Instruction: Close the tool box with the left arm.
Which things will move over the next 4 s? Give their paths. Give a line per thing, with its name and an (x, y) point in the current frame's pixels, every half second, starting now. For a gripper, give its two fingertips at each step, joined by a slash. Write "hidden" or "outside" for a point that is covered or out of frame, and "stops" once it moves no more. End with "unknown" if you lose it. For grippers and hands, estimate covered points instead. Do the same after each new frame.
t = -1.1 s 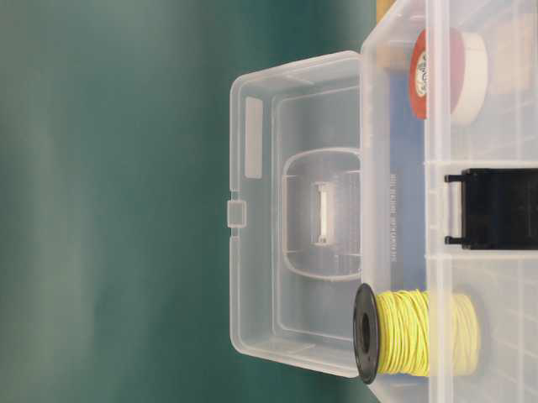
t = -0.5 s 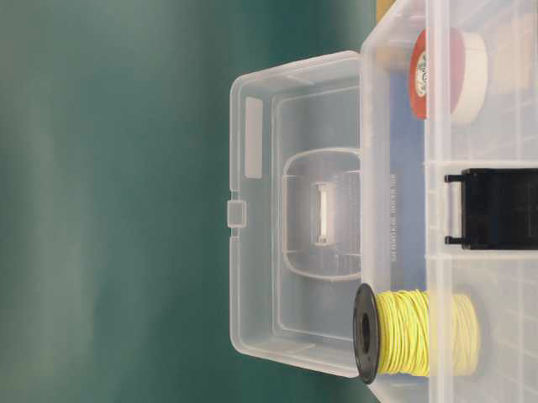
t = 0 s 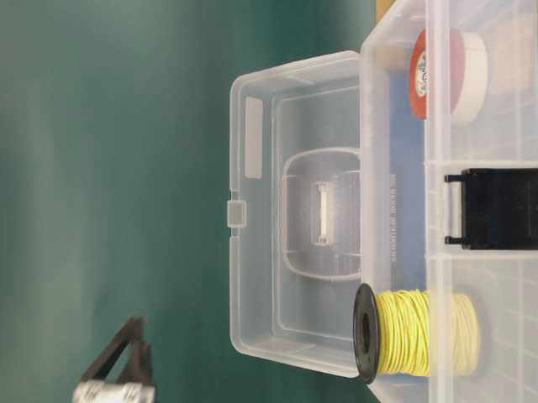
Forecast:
clear plastic tool box lid: (301, 214) (301, 214) (301, 214) (285, 214) (280, 211) (288, 206) (359, 206) stops
black robot gripper: (136, 317)/(143, 318) (225, 250)/(228, 254) (261, 247)/(266, 252) (221, 244)/(226, 250) (209, 268)/(214, 276) (220, 300)/(223, 311) (175, 324)/(178, 338) outside outside

